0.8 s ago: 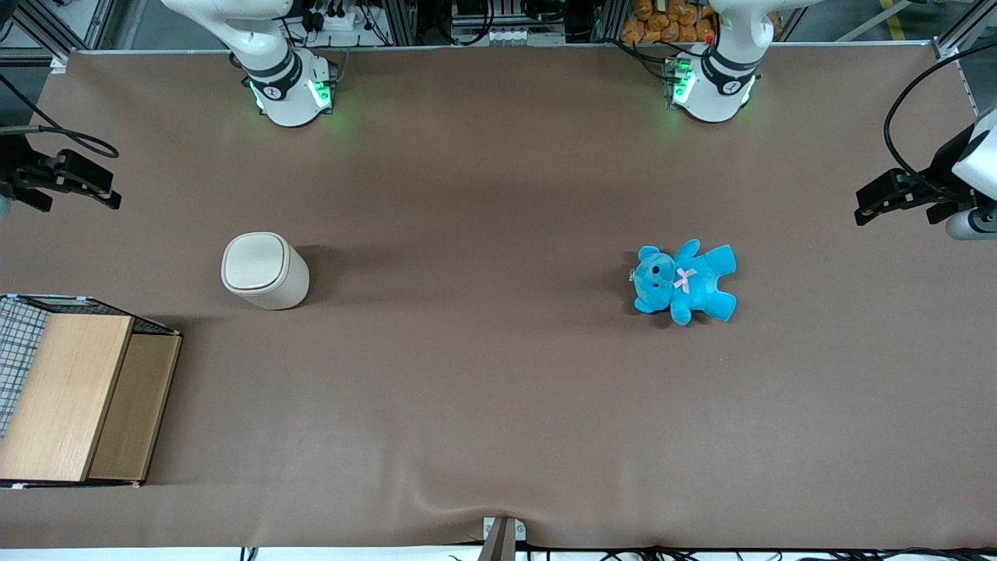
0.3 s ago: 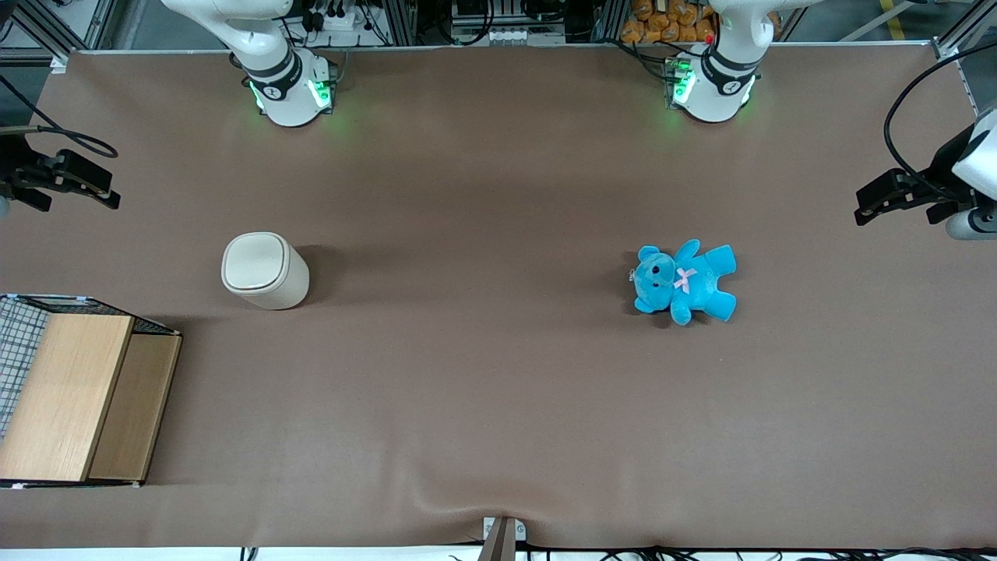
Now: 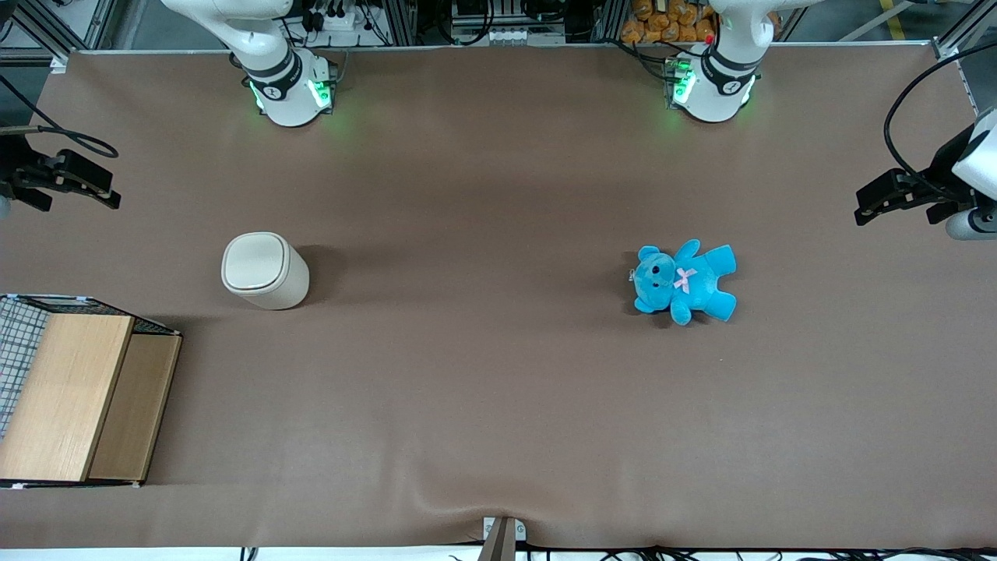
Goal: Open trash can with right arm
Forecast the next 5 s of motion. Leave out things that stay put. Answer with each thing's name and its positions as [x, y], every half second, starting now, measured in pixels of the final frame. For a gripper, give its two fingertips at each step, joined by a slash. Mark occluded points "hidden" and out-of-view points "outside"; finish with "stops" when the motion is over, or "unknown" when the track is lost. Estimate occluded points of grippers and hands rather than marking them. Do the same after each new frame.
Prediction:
left gripper: [117, 207]/[120, 198] [142, 218]/[144, 208] [166, 228]/[167, 220] [189, 239]/[189, 231] [206, 249]/[206, 242] [223, 258]/[223, 252] [230, 260]/[230, 254] [235, 260]/[235, 254] [235, 260]/[235, 254] [232, 253]/[232, 247] [232, 245]/[232, 239]

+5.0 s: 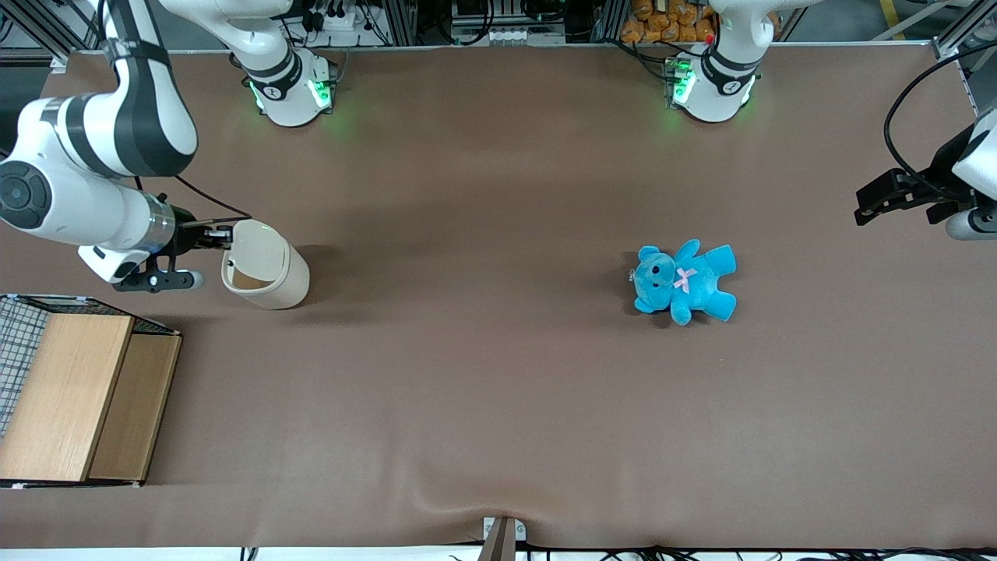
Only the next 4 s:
left gripper: [232, 245]/[232, 238] [226, 246]/[226, 238] [179, 255]/[180, 246] [135, 227]/[138, 216] [124, 209]/[128, 198] stops

